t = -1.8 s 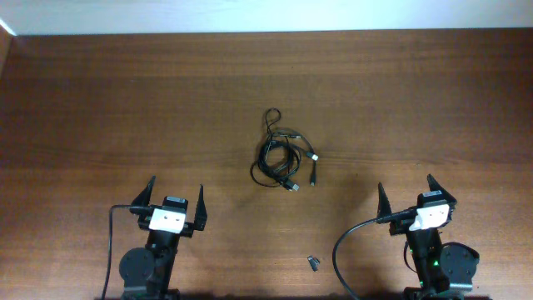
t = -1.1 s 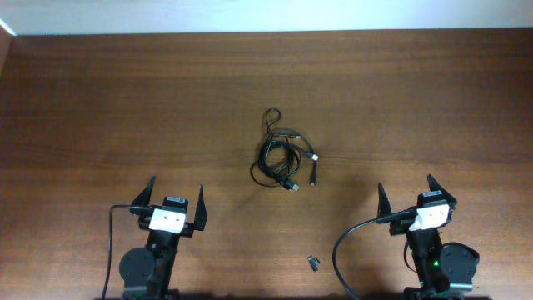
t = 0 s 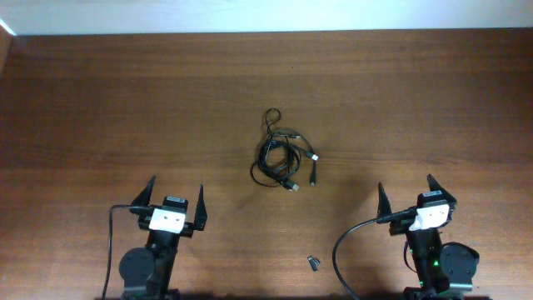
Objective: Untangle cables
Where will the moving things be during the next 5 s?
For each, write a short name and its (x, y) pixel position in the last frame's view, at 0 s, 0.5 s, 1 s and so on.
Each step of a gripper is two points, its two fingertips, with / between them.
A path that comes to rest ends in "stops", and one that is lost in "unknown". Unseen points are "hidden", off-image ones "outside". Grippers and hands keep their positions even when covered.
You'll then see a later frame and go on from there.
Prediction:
robot's left gripper: (155, 178)/(200, 187) (155, 178)/(200, 187) (155, 178)/(200, 187) (155, 178)/(200, 187) (155, 178)/(200, 187) (155, 178)/(200, 187) (156, 179)/(200, 188) (156, 176)/(199, 187) (176, 169)/(211, 179) (208, 137)/(243, 147) (216, 139)/(253, 143)

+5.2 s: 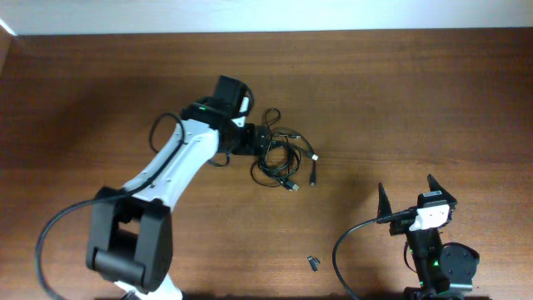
tangled black cables: (281, 155) (281, 155) (281, 155) (282, 152) (283, 148) (283, 141) (283, 132) (292, 155) (293, 165) (298, 170) (317, 180)
robot's left gripper: (223, 144)/(261, 145) (228, 159)/(264, 154) (244, 162)/(281, 161) (246, 160)/(276, 159) (260, 159)/(260, 159) (266, 122)/(267, 122) (256, 111)/(257, 112) (269, 133)/(269, 133) (272, 137)/(272, 138) (282, 144)/(282, 145) (315, 153)/(315, 154)
robot's right gripper: (381, 184)/(427, 176) (381, 184)/(427, 176) (381, 184)/(427, 176) (381, 184)/(427, 176) (381, 184)/(427, 176) (381, 184)/(427, 176) (381, 184)/(427, 176) (373, 186)/(416, 174) (355, 197)/(389, 163) (347, 192)/(347, 157) (344, 176)/(349, 146)

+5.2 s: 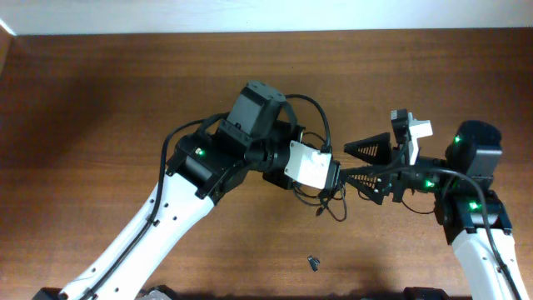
tangled black cables: (325, 184) (326, 171) (329, 155) (336, 136) (336, 135) (335, 143) (336, 145) (323, 140) (309, 135) (311, 130) (316, 120)
robot's left gripper: (323, 158)/(323, 159) (314, 142)/(314, 143) (298, 104)/(306, 156) (285, 101)/(302, 156) (302, 104)/(312, 164) (303, 103)/(313, 163) (312, 137)/(312, 137) (307, 141)/(307, 141) (275, 124)/(275, 124) (279, 125)/(279, 125) (278, 106)/(278, 106)
robot's right gripper: (341, 172)/(345, 147) (318, 165)/(321, 157) (336, 145)/(336, 145) (352, 137)/(352, 137) (356, 135)/(356, 135) (356, 145)/(356, 145) (356, 146)/(356, 145) (354, 169)/(357, 123) (360, 167)/(363, 118) (365, 164)/(368, 118) (364, 159)/(367, 115)

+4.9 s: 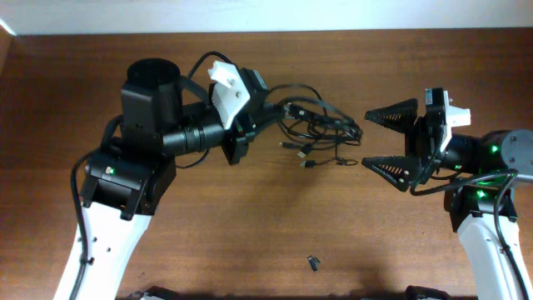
tangled black cables: (320, 125) (313, 111) (318, 107) (322, 106) (333, 110) (341, 118) (337, 116) (326, 113) (328, 126) (328, 139) (320, 147)
robot's left gripper: (282, 111)/(282, 111) (281, 103)/(281, 103) (286, 102)/(286, 102) (294, 101)/(294, 101) (310, 107)/(310, 107) (318, 112)/(318, 112) (305, 91)/(305, 91) (255, 105)/(255, 105) (182, 109)/(235, 109) (239, 107)/(281, 124) (293, 115)/(307, 163)
robot's right gripper: (364, 159)/(367, 115) (364, 159)/(367, 115) (364, 136)/(369, 109) (364, 137)/(370, 107) (365, 132)/(370, 109) (367, 125)/(369, 115) (367, 121)/(367, 121) (365, 123)/(365, 123) (366, 123)/(366, 123) (365, 126)/(366, 126) (353, 140)/(353, 139)

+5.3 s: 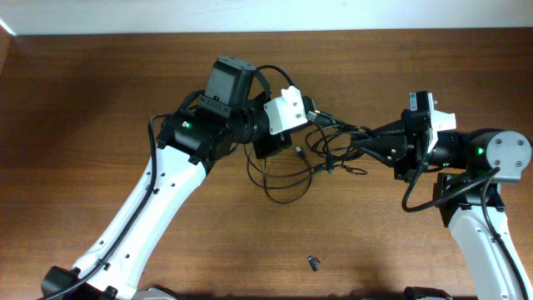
tangled black cables: (315, 153) (310, 159) (314, 160) (317, 156) (307, 156) (304, 150) (293, 137) (301, 135) (313, 142) stops
robot's left gripper: (303, 127)/(303, 127) (231, 96)/(233, 97) (261, 95)/(289, 123) (282, 99)/(299, 141) (302, 96)/(315, 146) (308, 116)/(308, 116) (277, 91)/(277, 91) (292, 82)/(292, 82) (316, 95)/(316, 95) (315, 94)/(315, 94) (319, 98)/(319, 98)
robot's right gripper: (352, 140)/(352, 140) (352, 140)/(352, 140) (353, 129)/(353, 129) (358, 120)/(358, 119) (339, 125)/(339, 125) (338, 130)/(338, 122) (348, 120)/(353, 95) (350, 104)/(360, 90) (342, 103)/(353, 89) (343, 102)/(353, 89) (348, 96)/(349, 94)

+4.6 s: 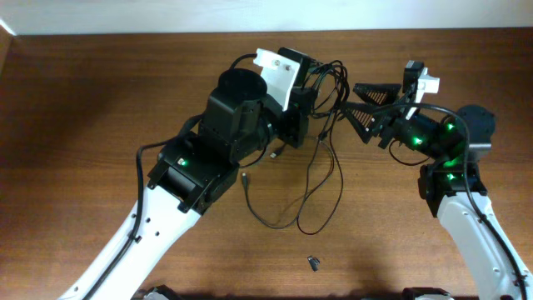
tangled black cables: (315, 141) (315, 141) (306, 136) (280, 135) (289, 139) (307, 147) (321, 151) (314, 141) (307, 135) (320, 150) (316, 144)
robot's left gripper: (315, 94)/(315, 94) (319, 98)/(319, 98) (285, 80)/(285, 80) (245, 83)/(245, 83) (277, 93)/(277, 93) (318, 102)/(318, 102) (342, 109)/(342, 109) (326, 92)/(326, 92) (298, 75)/(298, 75) (331, 101)/(331, 101) (307, 87)/(307, 87)
robot's right gripper: (342, 104)/(354, 87) (348, 95)/(348, 95) (342, 107)/(342, 107) (341, 109)/(341, 109) (335, 123)/(347, 95) (341, 109)/(346, 98) (342, 106)/(346, 100) (343, 107)/(343, 107) (334, 121)/(350, 96) (335, 119)/(354, 91) (344, 108)/(344, 108)

